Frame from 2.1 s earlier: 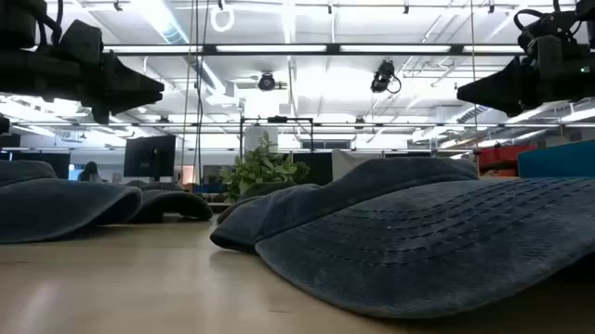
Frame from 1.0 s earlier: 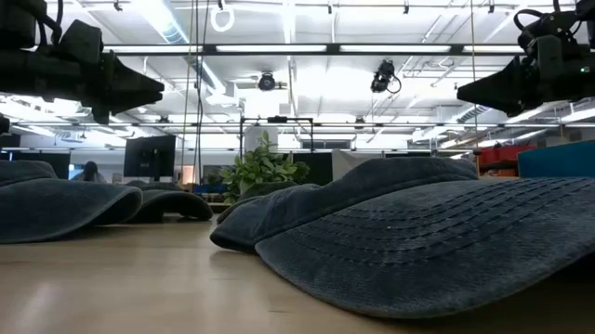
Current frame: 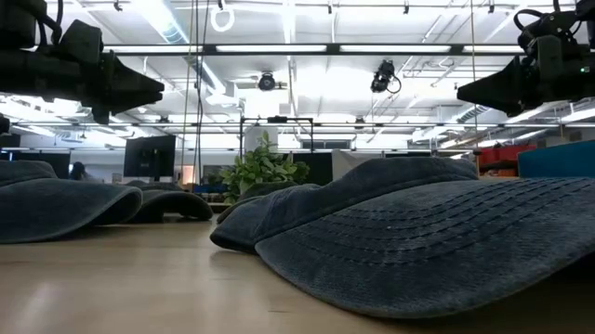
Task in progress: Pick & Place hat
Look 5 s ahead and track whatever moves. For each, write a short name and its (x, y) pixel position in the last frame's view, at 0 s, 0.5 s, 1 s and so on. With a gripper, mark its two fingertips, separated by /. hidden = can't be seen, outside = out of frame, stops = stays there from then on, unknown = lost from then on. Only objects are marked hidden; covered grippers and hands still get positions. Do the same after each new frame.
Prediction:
blue denim cap: (414, 236) (414, 236) (414, 236) (414, 236) (414, 236) (414, 236) (414, 236) (414, 236) (413, 236) (411, 237) (413, 197)
robot's left gripper: (162, 99)/(163, 91) (162, 99)/(163, 91) (162, 98)/(163, 90) (162, 96)/(163, 87) (162, 95)/(163, 84) (163, 90)/(163, 80) (156, 44)/(156, 31) (155, 40)/(155, 27) (155, 40)/(155, 27) (156, 40)/(155, 28) (156, 44)/(155, 32)
robot's right gripper: (458, 92)/(457, 95) (458, 92)/(457, 95) (458, 92)/(457, 95) (458, 92)/(457, 95) (457, 87)/(457, 92) (457, 88)/(456, 92) (449, 22)/(442, 29) (416, 57)/(397, 75) (457, 117)/(409, 149) (453, 198)/(406, 214) (410, 161)/(407, 163)

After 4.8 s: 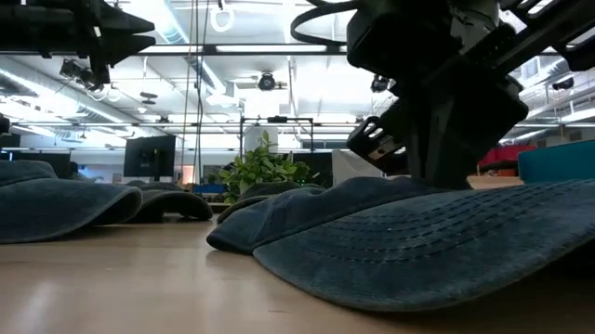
blue denim cap: (410, 238) (416, 135) (424, 57) (439, 118) (449, 174) (463, 194) stops
robot's left gripper: (156, 42)/(155, 29) (156, 44)/(155, 32) (156, 45)/(155, 31) (156, 45)/(155, 31) (156, 45)/(155, 31) (156, 45)/(155, 31) (156, 45)/(155, 31) (156, 38)/(153, 23) (171, 28)/(168, 15) (61, 101)/(68, 93) (5, 139)/(18, 136)
robot's right gripper: (433, 197)/(429, 199) (395, 107)/(394, 107) (411, 45)/(411, 45) (437, 109)/(437, 109) (428, 159)/(428, 159) (431, 175)/(435, 176) (419, 139)/(426, 139) (324, 51)/(327, 61) (298, 104)/(306, 113) (300, 109)/(307, 116) (304, 113)/(310, 120)

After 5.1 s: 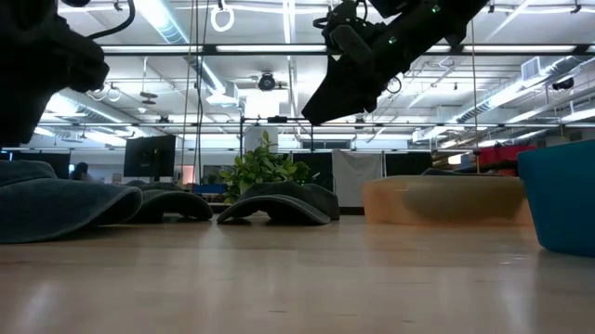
blue denim cap: (45, 202) (45, 203) (50, 203) (62, 203) (140, 172) (208, 150) (222, 153) (246, 147) (249, 137) (241, 136) (282, 156)
robot's left gripper: (9, 145)/(23, 143) (25, 159)/(44, 159) (21, 187)/(43, 189) (75, 192)/(75, 192) (182, 105)/(182, 105) (215, 96)/(215, 96) (244, 101)/(244, 101) (245, 97)/(245, 97) (262, 83)/(262, 83) (264, 84)/(264, 84) (265, 92)/(261, 88)
robot's right gripper: (304, 113)/(310, 120) (309, 120)/(315, 126) (317, 129)/(321, 133) (317, 129)/(322, 134) (318, 129)/(321, 132) (286, 66)/(287, 68) (284, 64)/(282, 66) (283, 56)/(273, 50) (300, 91)/(288, 88) (295, 92)/(295, 92) (312, 109)/(312, 109)

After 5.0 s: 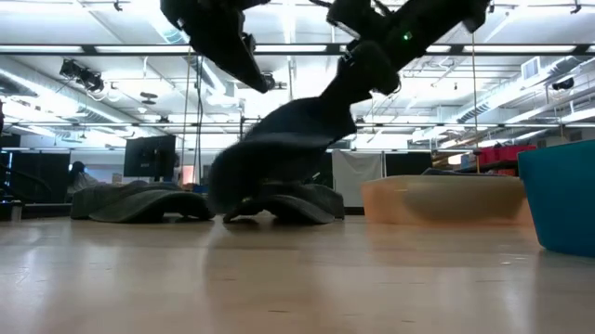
blue denim cap: (282, 156) (379, 107) (437, 167) (456, 170) (464, 170) stops
dark olive cap: (285, 203) (305, 203) (305, 203) (305, 203) (305, 203) (305, 203) (305, 203) (304, 204) (302, 175) (315, 76) (454, 56)
robot's left gripper: (265, 92)/(261, 88) (248, 105)/(244, 102) (248, 105)/(244, 102) (248, 105)/(244, 102) (232, 95)/(229, 90) (181, 42)/(180, 36) (171, 56)/(171, 52) stops
robot's right gripper: (312, 109)/(312, 109) (396, 76)/(397, 75) (460, 158)/(460, 158) (466, 152)/(466, 151) (458, 142)/(464, 137) (371, 69)/(376, 72) (300, 122)/(306, 124) (312, 201)/(318, 197) (304, 184)/(305, 184) (313, 40)/(314, 40) outside

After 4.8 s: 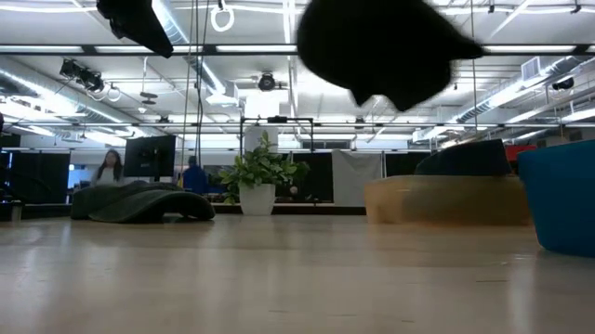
dark olive cap: (383, 45) (560, 72) hidden hidden hidden hidden hidden hidden hidden hidden hidden
teal plastic bin: (576, 199) (576, 199) (585, 199) (593, 198) (593, 198) (587, 198) (577, 199) (567, 199) stops
robot's left gripper: (171, 57)/(172, 53) (171, 57)/(172, 52) (177, 53)/(180, 49) (177, 53)/(180, 49) (177, 53)/(180, 49) (177, 53)/(180, 49) (177, 53)/(180, 49) (177, 53)/(180, 49) (169, 59)/(172, 53) (151, 74)/(155, 72) (132, 145)/(137, 146)
robot's right gripper: (393, 14)/(393, 14) outside outside outside outside outside outside outside (483, 32)/(482, 44) (363, 62)/(371, 67) (351, 106)/(360, 108)

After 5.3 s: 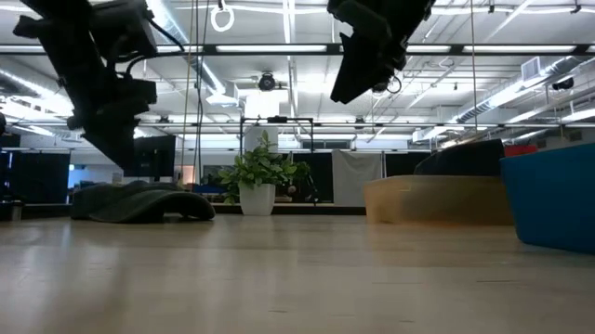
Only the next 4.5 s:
dark olive cap: (141, 202) (148, 202) (173, 180) (210, 114) (231, 50) (236, 38) (239, 36) (258, 68) (357, 43) (505, 45)
robot's left gripper: (128, 167)/(134, 168) (122, 194)/(127, 195) (177, 155)/(177, 155) (201, 92)/(201, 91) (212, 31)/(212, 31) (217, 19)/(217, 19) (221, 17)/(221, 17) (223, 40)/(218, 36) (218, 66)/(213, 61) (220, 70)/(217, 65)
robot's right gripper: (333, 99)/(342, 102) (332, 101)/(341, 102) (320, 91)/(325, 91) (264, 1)/(261, 13) outside/(262, 14) outside/(261, 7) (271, 17)/(270, 22) (281, 39)/(281, 39) outside outside

